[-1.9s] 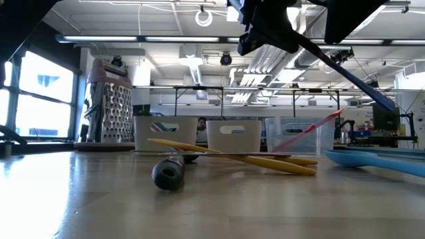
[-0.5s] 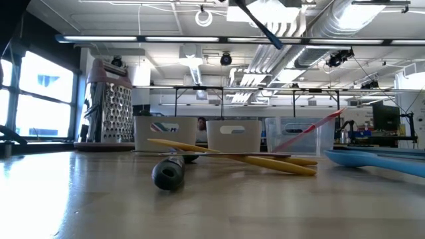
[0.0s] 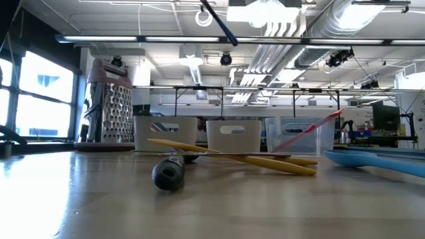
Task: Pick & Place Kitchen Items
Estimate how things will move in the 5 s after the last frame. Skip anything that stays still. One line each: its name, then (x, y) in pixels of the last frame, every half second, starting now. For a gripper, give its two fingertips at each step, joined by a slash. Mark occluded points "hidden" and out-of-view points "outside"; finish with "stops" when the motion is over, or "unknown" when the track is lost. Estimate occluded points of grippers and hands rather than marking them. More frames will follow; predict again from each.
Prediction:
purple-blue iridescent table knife: (214, 15) (212, 17) (184, 26) (162, 62) (162, 86) (162, 103) (163, 110) (164, 116) (163, 129) stops
robot's left gripper: outside outside (164, 11)/(164, 10) (146, 46)/(146, 46) (149, 76)/(149, 76) (153, 95)/(153, 95) (148, 104)/(148, 104) (150, 110)/(151, 110) (144, 110)/(154, 107) (164, 47)/(174, 37) (167, 7)/outside

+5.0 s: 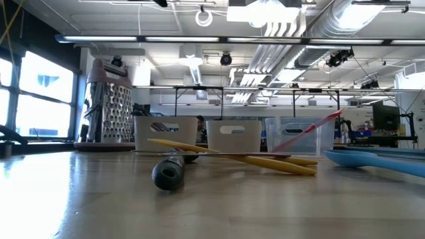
blue serving spoon: (381, 163) (381, 163) (381, 163) (381, 163) (381, 163) (381, 163) (378, 162) (374, 161) (393, 158) (413, 152) hidden
robot's left gripper: (167, 7)/outside outside outside outside outside outside outside outside outside outside outside
robot's right gripper: outside outside (366, 67)/(376, 74) (380, 114)/(399, 121) (370, 139)/(393, 143) (375, 166)/(399, 168) (396, 193)/(409, 191) (406, 194)/(408, 193) outside outside outside

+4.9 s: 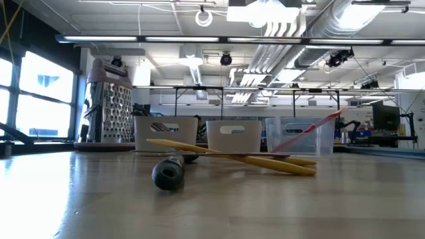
blue serving spoon: hidden hidden hidden hidden hidden hidden hidden (210, 28) (215, 53) (214, 78) (220, 96)
robot's left gripper: outside outside outside outside outside outside outside (211, 38)/(214, 35) (223, 59)/(226, 55) (212, 79)/(215, 76) (218, 93)/(222, 90)

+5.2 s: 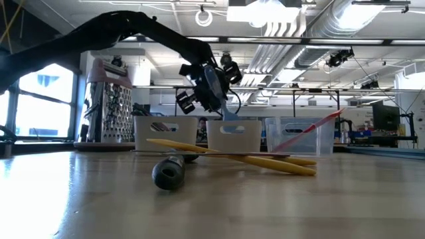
blue serving spoon: (222, 102) (237, 105) (240, 105) (240, 106) (240, 106) (240, 108) (241, 112) stops
robot's left gripper: (223, 99)/(227, 96) (241, 101)/(246, 97) (241, 107)/(245, 103) (241, 106)/(245, 102) (241, 107)/(246, 103) (239, 109)/(249, 100) (240, 100)/(251, 89) (229, 73)/(240, 61) (197, 29)/(209, 12) outside outside

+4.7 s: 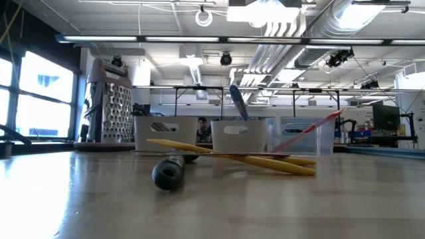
dark metallic table knife: (227, 154) (227, 154) (227, 154) (227, 154) (227, 154) (227, 154) (227, 154) (234, 153) (243, 130) (257, 70) (271, 12)
robot's right gripper: outside (266, 6)/(250, 25) (287, 78)/(257, 85) (284, 112)/(256, 116) (284, 137)/(255, 138) (279, 152)/(251, 152) (272, 166)/(257, 164) (272, 166)/(269, 165) (288, 157)/(284, 157) (269, 51)/(266, 52) outside

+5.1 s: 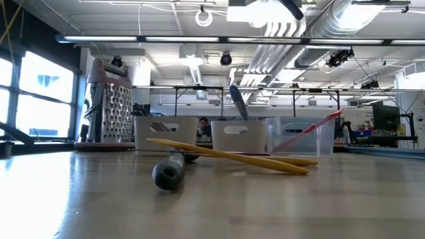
dark metallic table knife: (274, 0) (274, 0) (279, 0) (268, 0) (268, 0) (268, 0) (268, 0) (268, 1) (256, 3) (240, 7) (220, 12)
robot's left gripper: outside outside outside outside outside outside outside outside outside outside (199, 4)/(199, 4)
robot's right gripper: outside outside outside outside outside outside outside outside outside/(233, 8) outside/(243, 0) (275, 2)/(275, 9)

